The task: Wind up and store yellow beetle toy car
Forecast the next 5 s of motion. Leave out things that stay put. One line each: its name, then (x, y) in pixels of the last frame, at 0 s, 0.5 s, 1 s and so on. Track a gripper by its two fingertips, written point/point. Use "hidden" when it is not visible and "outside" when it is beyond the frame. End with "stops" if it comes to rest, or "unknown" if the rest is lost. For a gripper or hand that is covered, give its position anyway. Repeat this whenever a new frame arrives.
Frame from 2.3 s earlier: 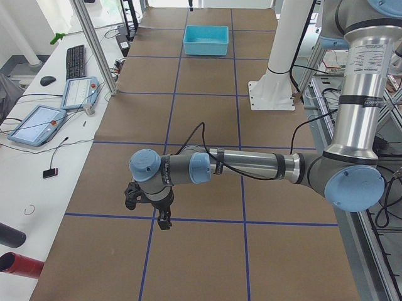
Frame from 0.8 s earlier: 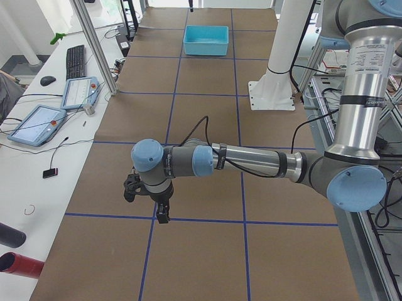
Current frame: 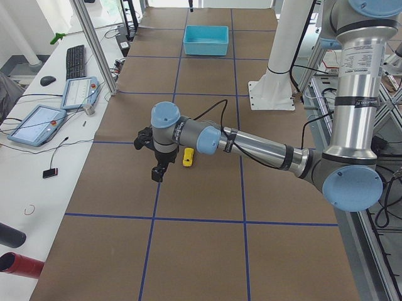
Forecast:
robot's left gripper: (160, 181)/(172, 164) (173, 145)/(189, 138) (182, 135)/(200, 135) (184, 140)/(201, 141) (181, 146)/(198, 147) (177, 150)/(194, 150) (178, 151)/(194, 151) (179, 154)/(196, 153) stops

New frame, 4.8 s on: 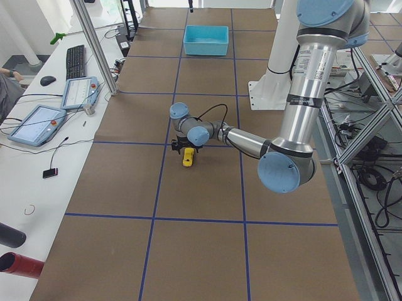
yellow beetle toy car: (188, 157) (188, 157) (189, 156) (189, 155) (190, 154) (190, 153) (190, 153) (191, 154) (191, 155) (193, 159) (194, 162)
robot's left gripper: (180, 153)/(197, 152) (181, 154)/(197, 153) (185, 154)/(195, 154) (187, 152)/(196, 152) (187, 150)/(195, 150) (187, 149)/(196, 149) (187, 149)/(196, 148) (188, 148)/(196, 148) (188, 151)/(196, 150) (189, 153)/(197, 152) (191, 159)/(200, 158)

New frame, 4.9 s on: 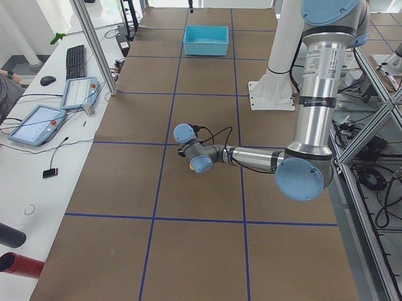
yellow beetle toy car: (194, 162) hidden hidden hidden hidden (200, 160) (200, 125) (201, 116) (201, 108) (201, 102) (201, 102)
robot's left gripper: (191, 157)/(199, 157) (191, 165)/(200, 165) (190, 171)/(199, 171) (193, 177)/(201, 177) (194, 182)/(203, 182) (188, 182)/(206, 181) (186, 181)/(204, 179) (180, 174)/(198, 170) (171, 167)/(187, 157) (156, 170)/(170, 157) (150, 188)/(160, 171)
robot's right gripper: (193, 14)/(192, 9) (193, 14)/(192, 9) (193, 14)/(192, 9) (193, 14)/(192, 9) (193, 14)/(192, 9) (193, 14)/(192, 9) (193, 14)/(192, 9) (193, 14)/(192, 9) (193, 14)/(192, 9) (190, 17)/(188, 12) (185, 31)/(180, 25)

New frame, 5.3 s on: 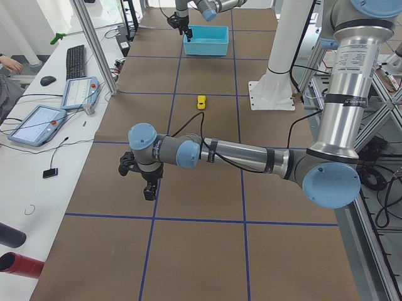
yellow beetle toy car: (201, 102) (201, 102) (201, 102) (201, 102) (201, 102) (201, 102) (201, 102) (201, 102) (201, 102) (201, 100) (203, 91)
robot's left gripper: (154, 198)/(160, 179) (163, 215)/(165, 194) (173, 221)/(173, 199) (177, 224)/(177, 201) (192, 222)/(190, 200) stops
robot's right gripper: (189, 43)/(182, 37) (194, 51)/(185, 46) (203, 66)/(192, 62) (204, 74)/(192, 70) (206, 84)/(193, 81) (208, 96)/(195, 93) (211, 100)/(198, 97) (211, 102)/(198, 98) (210, 102)/(197, 98) (208, 105)/(195, 100) (205, 106)/(196, 103)

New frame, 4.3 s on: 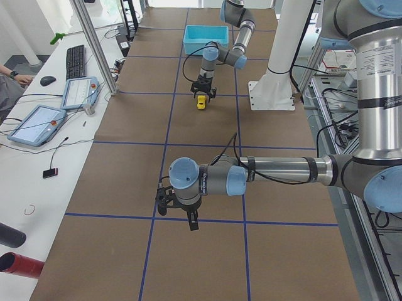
yellow beetle toy car: (201, 102) (202, 94) (203, 86) (204, 73) (202, 51) (200, 32) (201, 35) (202, 38) (203, 41) stops
robot's right gripper: (209, 103)/(196, 99) (206, 106)/(195, 103) (206, 101)/(200, 99) (208, 76)/(201, 74) (200, 47)/(194, 45) (205, 33)/(199, 32) (207, 37)/(201, 37) (207, 41)/(201, 41) (208, 42)/(202, 41) (206, 27)/(196, 25) (205, 3)/outside

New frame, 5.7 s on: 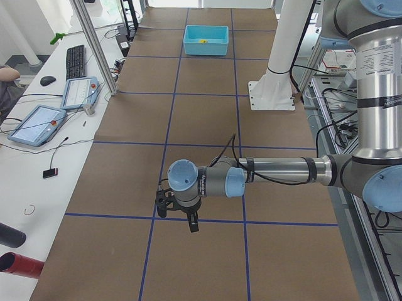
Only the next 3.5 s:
robot's right gripper: outside outside outside (200, 1)/outside (195, 3)/outside (198, 4)/outside stops

